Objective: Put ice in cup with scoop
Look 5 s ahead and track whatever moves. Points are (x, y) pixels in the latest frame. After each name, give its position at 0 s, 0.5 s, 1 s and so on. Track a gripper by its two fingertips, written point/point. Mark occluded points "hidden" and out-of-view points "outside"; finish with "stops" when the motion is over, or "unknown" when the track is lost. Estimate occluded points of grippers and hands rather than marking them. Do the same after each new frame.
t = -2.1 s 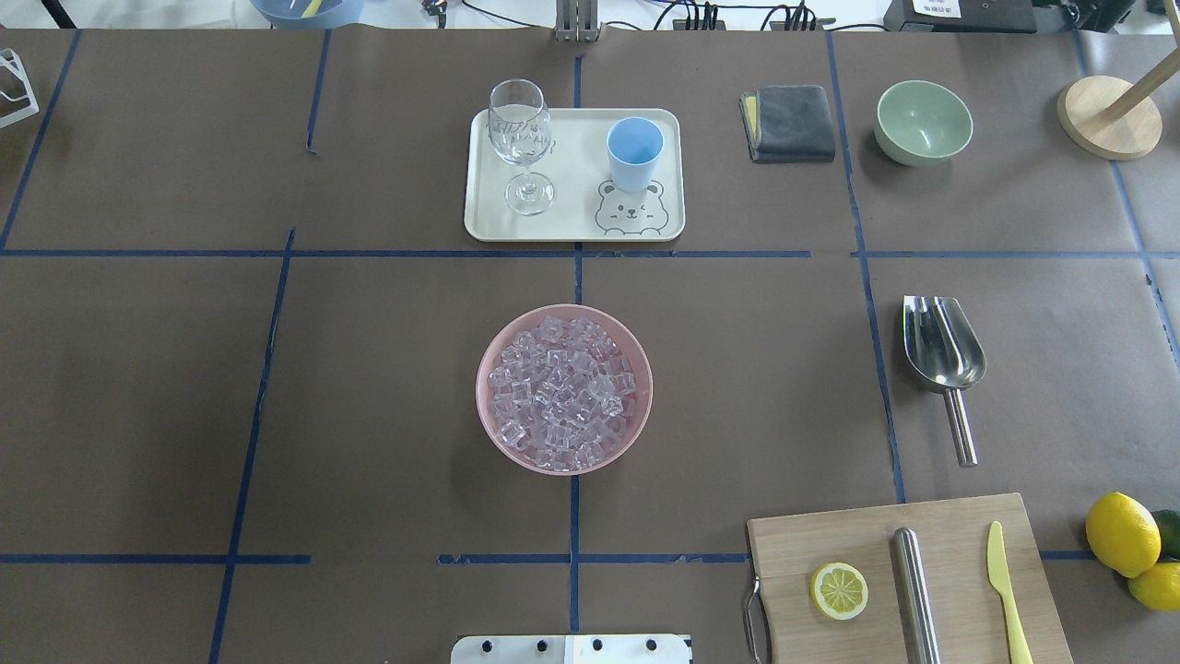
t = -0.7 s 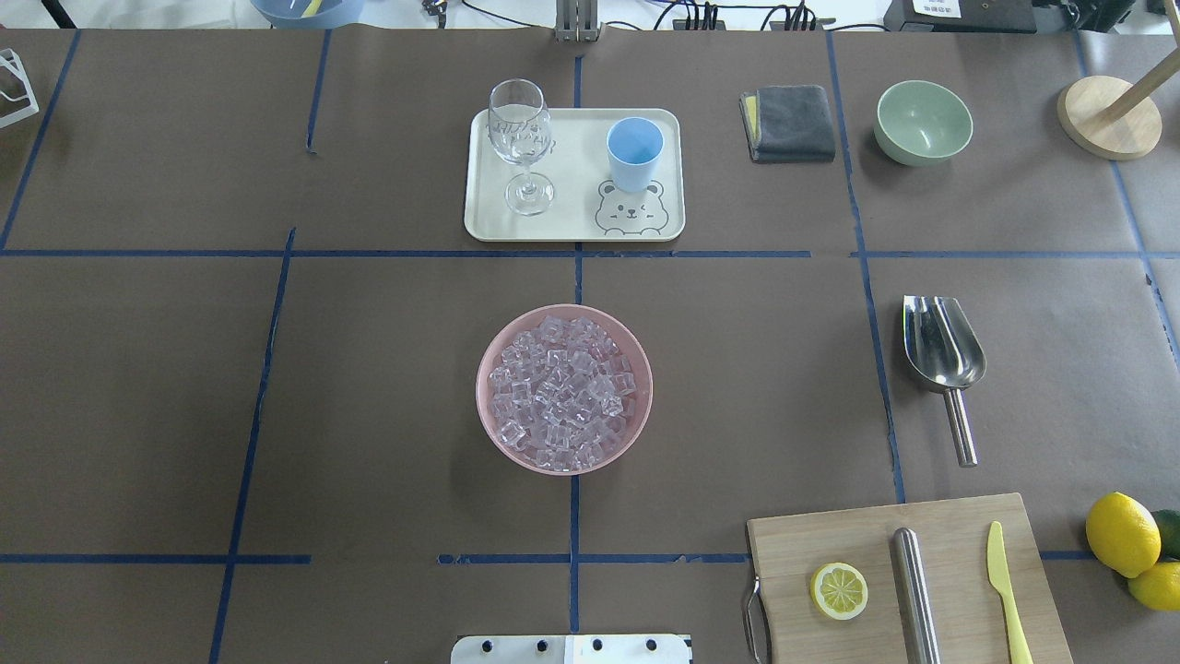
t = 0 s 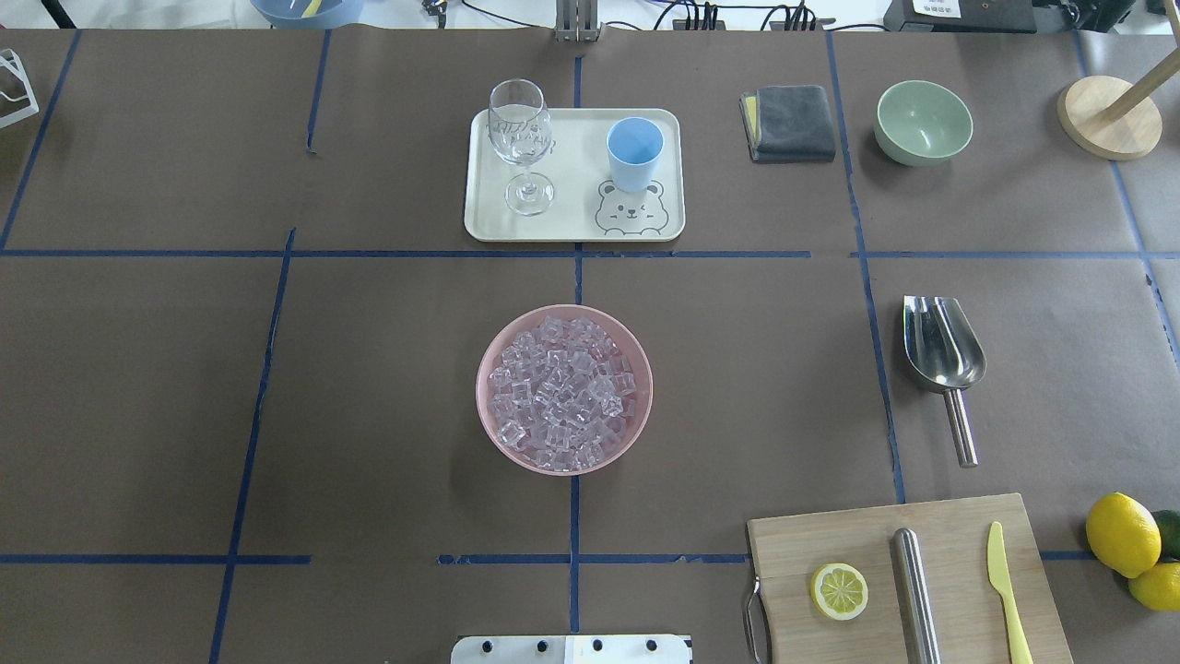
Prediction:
metal scoop: (946, 358) (946, 358) (946, 358) (946, 358) (946, 358) (946, 358) (946, 358) (946, 358) (941, 357) (925, 345) (900, 318)
robot's left gripper: outside (192, 240)/(204, 295) (378, 324)/(369, 393) (476, 358)/(475, 429) (455, 357)/(457, 427) stops
robot's right gripper: outside (1119, 222)/outside (1029, 267)/(1106, 266) (977, 302)/(1059, 302) (971, 324)/(1050, 324) (934, 370)/(1007, 377) (916, 404)/(984, 415) (921, 430)/(984, 438) (921, 432)/(964, 437) (924, 416)/(940, 418) (910, 398)/(926, 397)

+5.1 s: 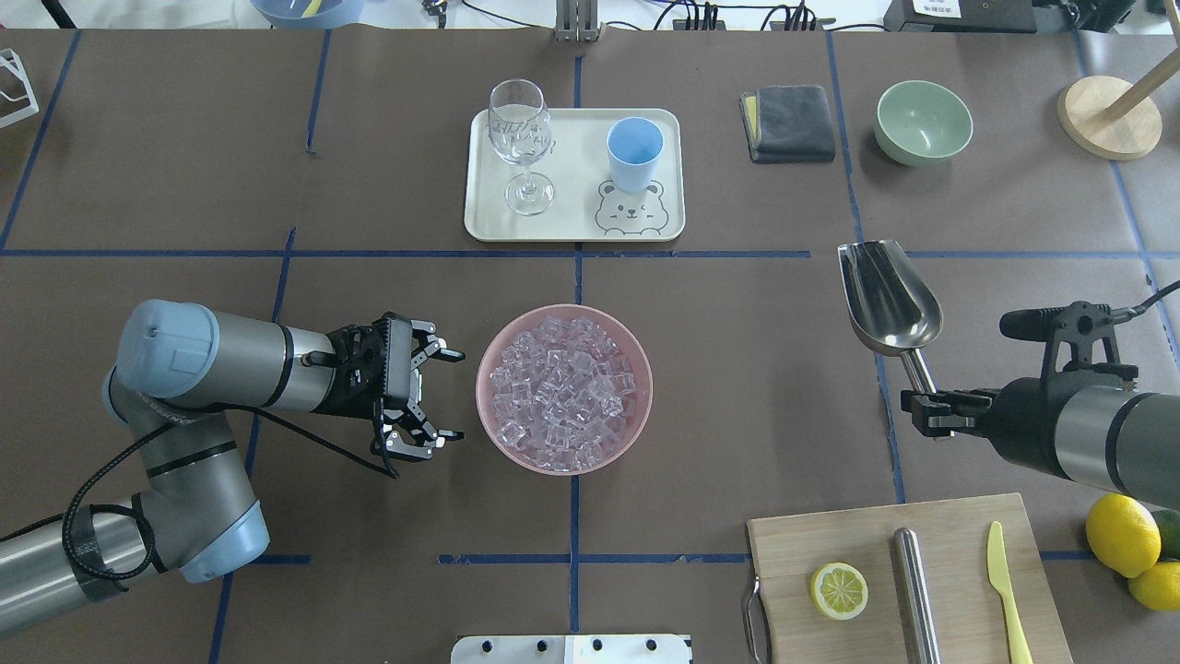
metal scoop: (894, 312) (804, 347) (707, 343) (661, 358) (652, 386) (647, 394) (644, 396) (641, 399) (636, 402) (631, 398) (627, 395)
robot's right gripper: (902, 400)/(919, 398) (854, 429)/(868, 419) (772, 413)/(785, 400) (725, 417)/(738, 401) (735, 423)/(746, 405) (701, 417)/(712, 397) (701, 414)/(710, 393) (703, 429)/(711, 409) (693, 435)/(700, 415) (672, 424)/(678, 405) (668, 413)/(674, 395)

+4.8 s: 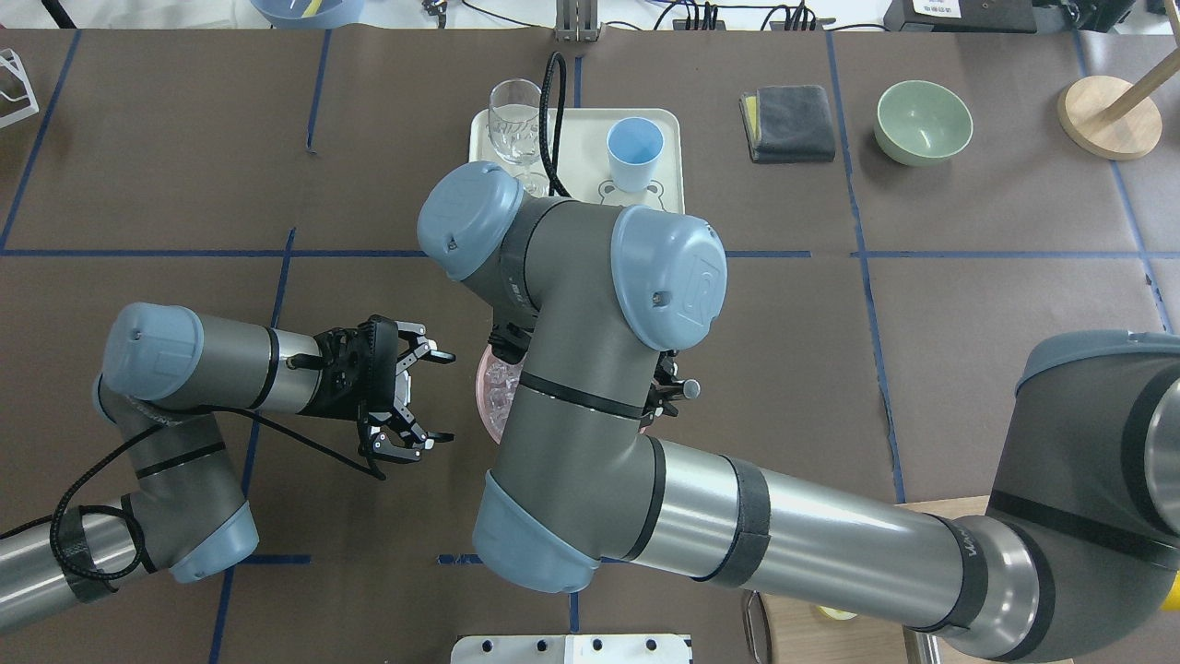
metal scoop: (627, 395) (627, 395) (628, 396) (629, 397) (625, 398) (621, 400) (617, 394) (612, 389) (607, 385) (604, 379) (604, 375)
small clump of clear ice cubes: hidden hidden hidden (584, 397) (579, 397) (573, 398) (565, 392) (558, 386) (551, 381) (546, 374) (544, 367)
robot's right gripper: (668, 413)/(675, 395) (672, 424)/(678, 407) (673, 430)/(678, 414) (685, 420)/(690, 404) (676, 422)/(681, 406) (669, 426)/(675, 410) (664, 419)/(670, 404) (656, 415)/(661, 401) (650, 412)/(656, 399) stops

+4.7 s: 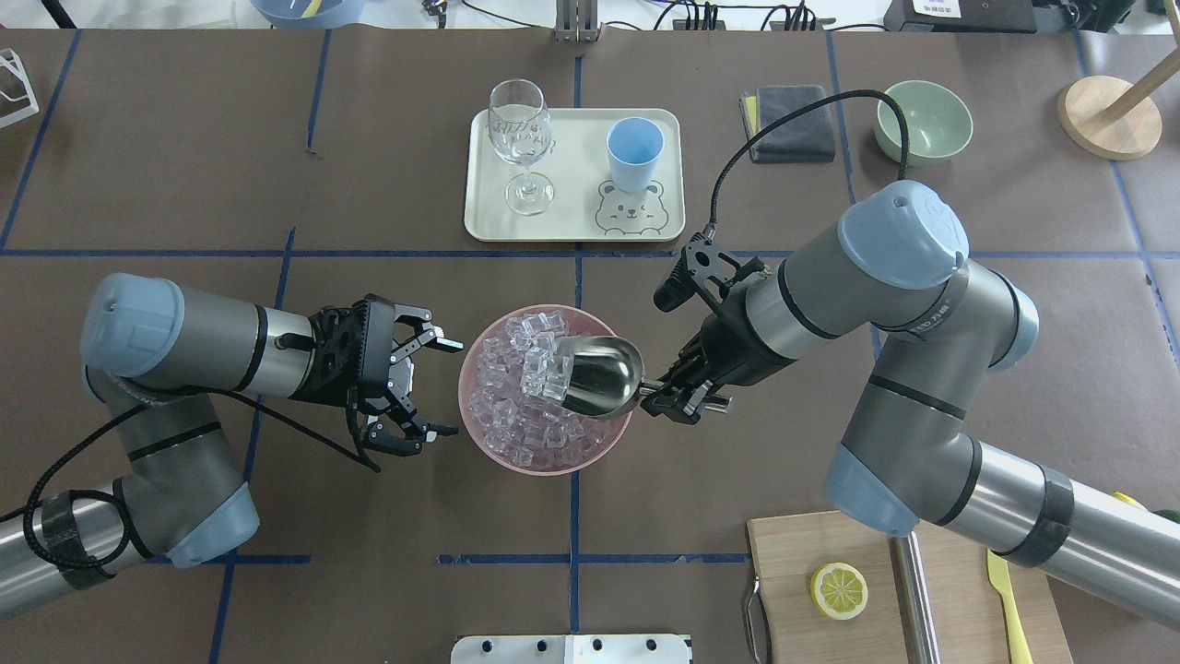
metal scoop: (603, 376) (606, 374) (604, 356) (609, 315) (633, 252) (669, 198) (690, 176) (696, 175) (702, 173) (698, 175) (693, 177)
small clump of clear ice cubes: (544, 371) (544, 364) (542, 341) (549, 294) (576, 226) (619, 165) (646, 143) (655, 144) (663, 146) (648, 148) (632, 149)
robot's left gripper: (458, 353)/(453, 428) (457, 351)/(452, 426) (451, 346)/(445, 421) (437, 334)/(431, 408) (420, 326)/(416, 397) stops
robot's right gripper: (646, 409)/(652, 396) (647, 408)/(654, 396) (643, 399)/(650, 387) (646, 359)/(653, 348) (665, 298)/(674, 289) (693, 240)/(704, 233) (710, 214)/(723, 209) (718, 215)/(731, 210) (716, 216)/(729, 212) stops

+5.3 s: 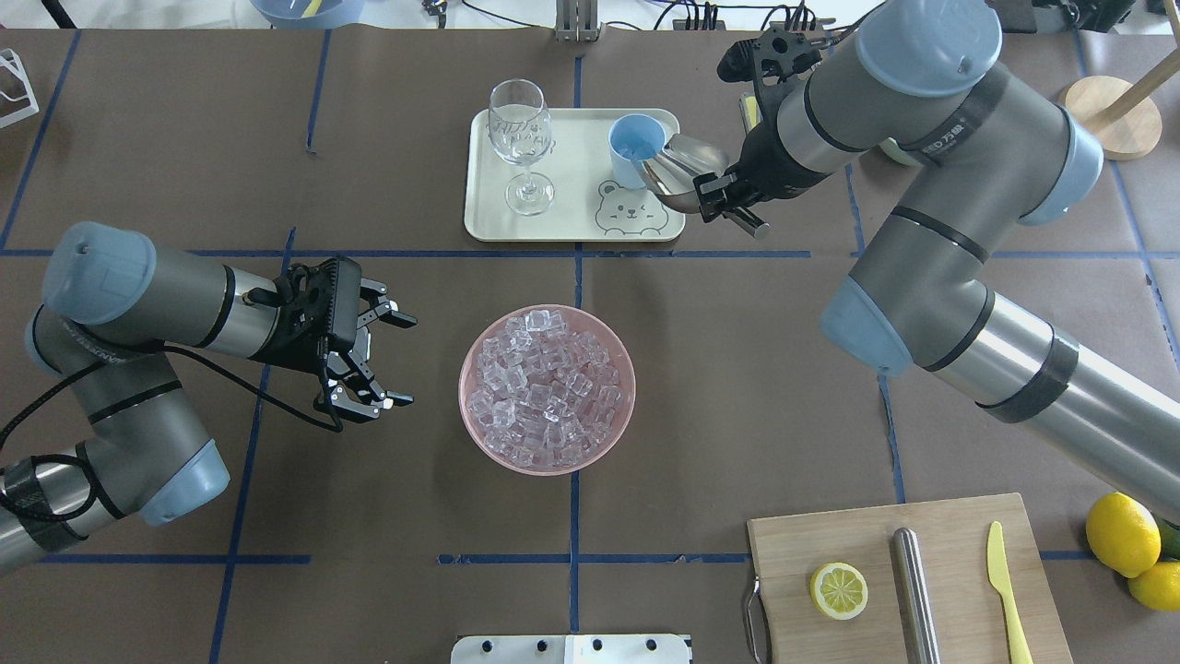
metal scoop: (688, 177) (682, 172) (727, 177) (812, 201) (912, 247) (985, 282) (992, 299) (974, 310) (962, 324) (958, 332) (957, 338)
robot's left gripper: (412, 328)/(408, 399) (412, 329)/(408, 399) (411, 329)/(407, 400) (411, 329)/(407, 399) (400, 327)/(397, 396) (384, 326)/(380, 394) (365, 330)/(355, 397) (362, 333)/(348, 399) (361, 333)/(347, 399) (360, 334)/(347, 400) (351, 318)/(339, 384)
robot's right gripper: (704, 216)/(719, 212) (699, 212)/(714, 208) (725, 207)/(741, 203) (820, 238)/(837, 235) (920, 290)/(936, 290) (990, 326)/(1005, 329) (985, 335)/(1000, 339) (962, 349)/(977, 352) (952, 365)/(966, 367) (945, 377)/(959, 379) (931, 380)/(972, 386)

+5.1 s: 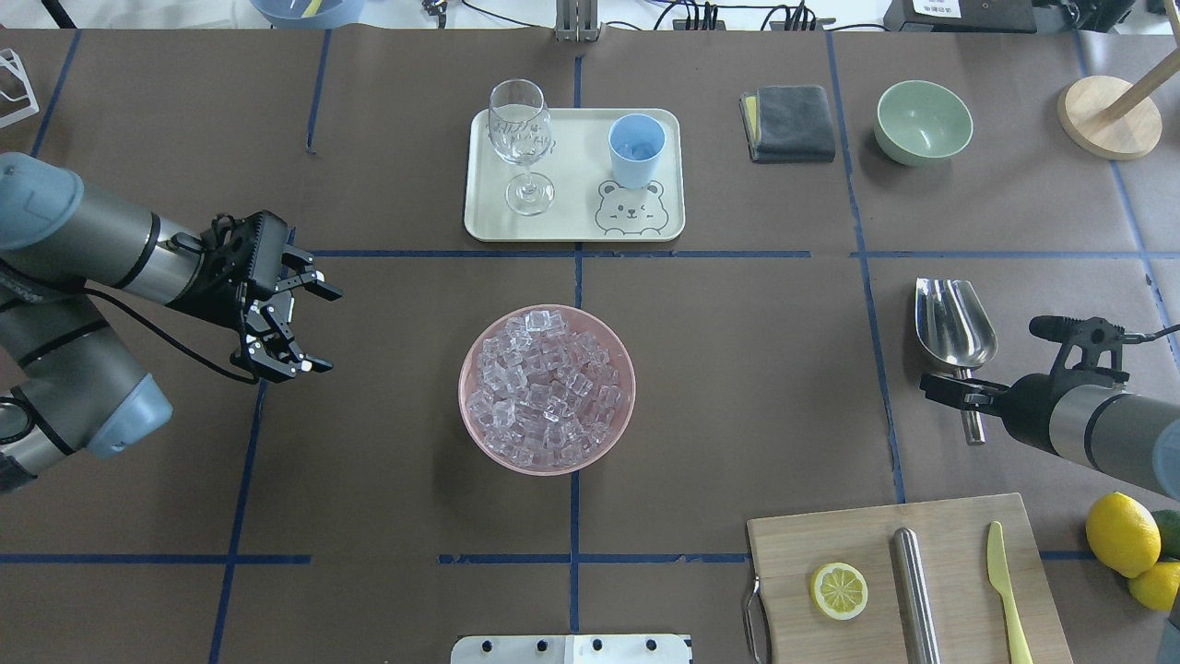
robot's left gripper: (339, 303)/(329, 368) (221, 227)/(227, 289) outside/(29, 258) outside outside outside outside outside outside outside outside
robot's right gripper: (925, 380)/(977, 387) (951, 353)/(1015, 359) (1032, 281)/(1103, 277) (1129, 217)/outside outside outside outside outside outside outside outside

